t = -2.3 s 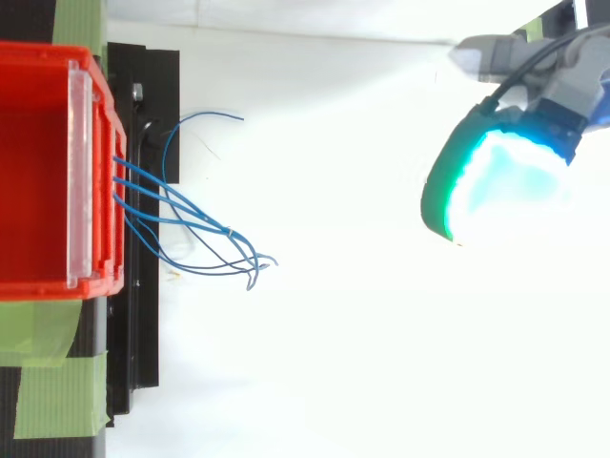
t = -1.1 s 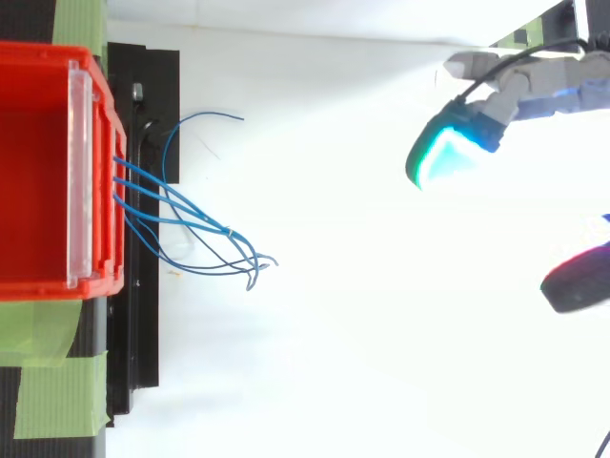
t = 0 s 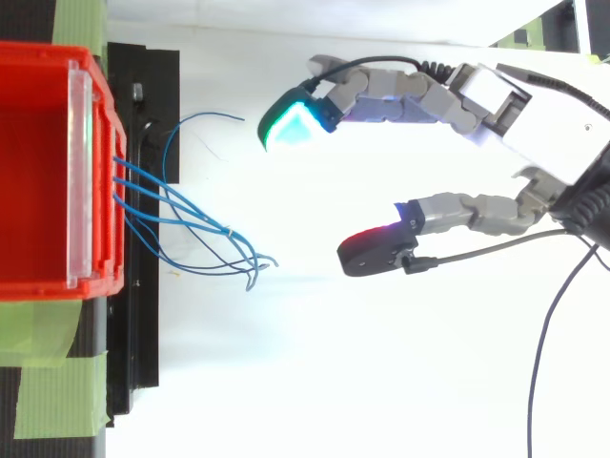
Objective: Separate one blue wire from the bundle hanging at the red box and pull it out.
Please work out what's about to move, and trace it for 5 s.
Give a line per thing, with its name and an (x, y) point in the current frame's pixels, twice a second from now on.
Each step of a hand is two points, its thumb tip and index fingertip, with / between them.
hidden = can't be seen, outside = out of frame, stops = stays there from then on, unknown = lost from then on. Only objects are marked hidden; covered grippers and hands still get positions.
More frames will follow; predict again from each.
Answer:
bundle of blue wires: (197, 219) (197, 219) (197, 219) (197, 218) (194, 209) (192, 210) (190, 211) (190, 217) (189, 227) (188, 238) (189, 255)
robot hand with glowing fingertips: (336, 239)/(273, 150) (286, 262)/(234, 179) (235, 285)/(194, 209) (232, 266)/(204, 216) (228, 243)/(201, 202) (216, 243)/(192, 202) (208, 240)/(185, 209) (203, 245)/(179, 222) (203, 255)/(174, 237) (207, 264)/(174, 251) (210, 288)/(177, 277)

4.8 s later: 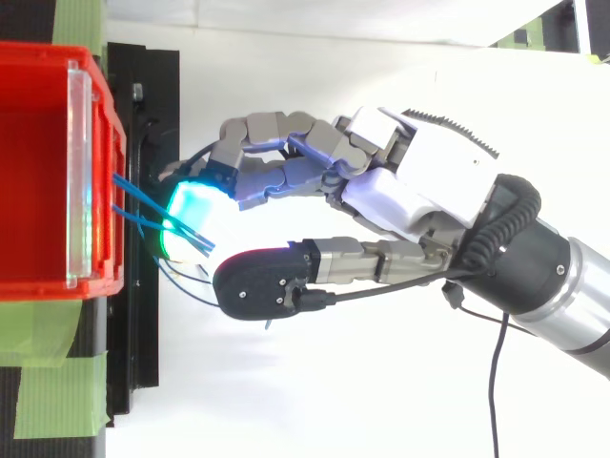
bundle of blue wires: (189, 243) (189, 264) (192, 266) (201, 264) (209, 264) (219, 259) (234, 246) (235, 244) (240, 244) stops
robot hand with glowing fingertips: (210, 271)/(175, 260) (212, 298)/(179, 289) (226, 302)/(194, 299) (246, 305)/(217, 306) (257, 307)/(230, 311) (272, 301)/(247, 307) (294, 281)/(268, 289) (291, 274)/(260, 287) (290, 267)/(257, 285) (291, 261)/(257, 283) (291, 260)/(256, 281)

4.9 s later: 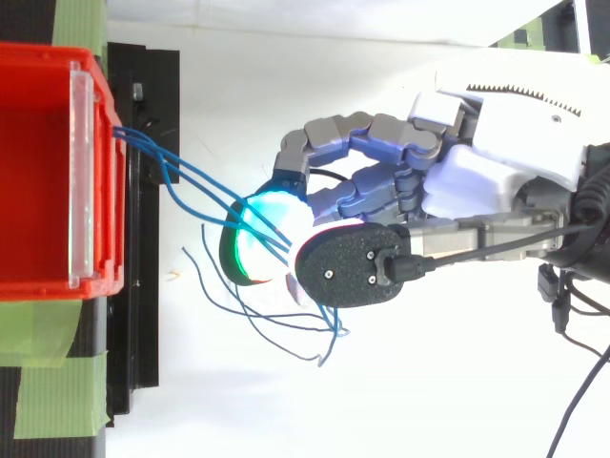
bundle of blue wires: (240, 241) (245, 241) (263, 241) (246, 240) (249, 239) (272, 244) (279, 245) (261, 242) (276, 241) (290, 236) (288, 229)

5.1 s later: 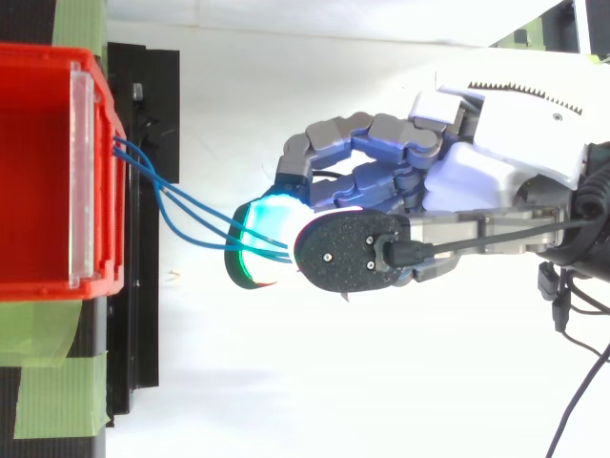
bundle of blue wires: (288, 228) (288, 226) (293, 210) (302, 184) (302, 184) (302, 184) (302, 185) (302, 187) (302, 189) (300, 193) (299, 211)
robot hand with glowing fingertips: (290, 249)/(260, 285) (290, 247)/(260, 281) (295, 228)/(267, 256) (314, 195)/(286, 216) (313, 198)/(287, 213) (312, 201)/(287, 210) (312, 204)/(288, 208) (311, 208)/(289, 206) (311, 213)/(290, 209) (311, 219)/(288, 215) (315, 236)/(282, 250)

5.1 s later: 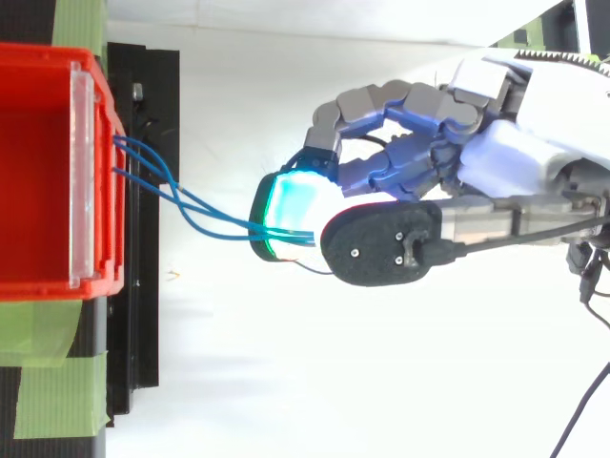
bundle of blue wires: (299, 215) (297, 199) (293, 187) stops
robot hand with glowing fingertips: (316, 239)/(281, 259) (328, 202)/(295, 231) (334, 175)/(301, 208) (329, 197)/(297, 214) (328, 211)/(294, 213) (326, 226)/(292, 213) (329, 217)/(291, 213) (331, 216)/(291, 213) (331, 226)/(291, 212) (331, 236)/(291, 212) (330, 241)/(290, 212)

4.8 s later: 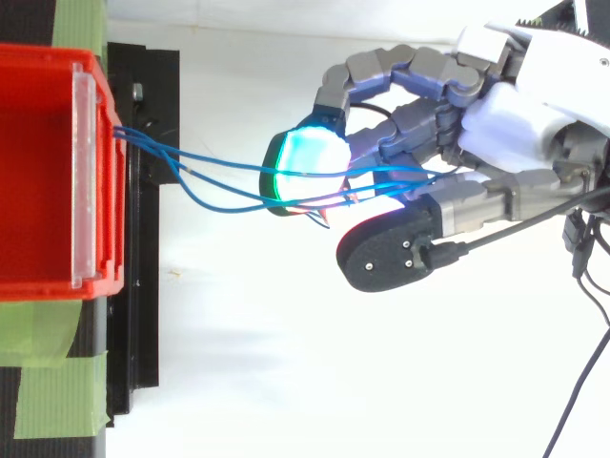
robot hand with glowing fingertips: (331, 242)/(291, 212) (328, 240)/(290, 212) (325, 237)/(289, 212) (329, 234)/(288, 212) (322, 210)/(287, 212) (322, 216)/(287, 211) (329, 237)/(286, 209) (331, 194)/(286, 208) (325, 189)/(286, 208) (322, 195)/(286, 209) (321, 198)/(287, 210)

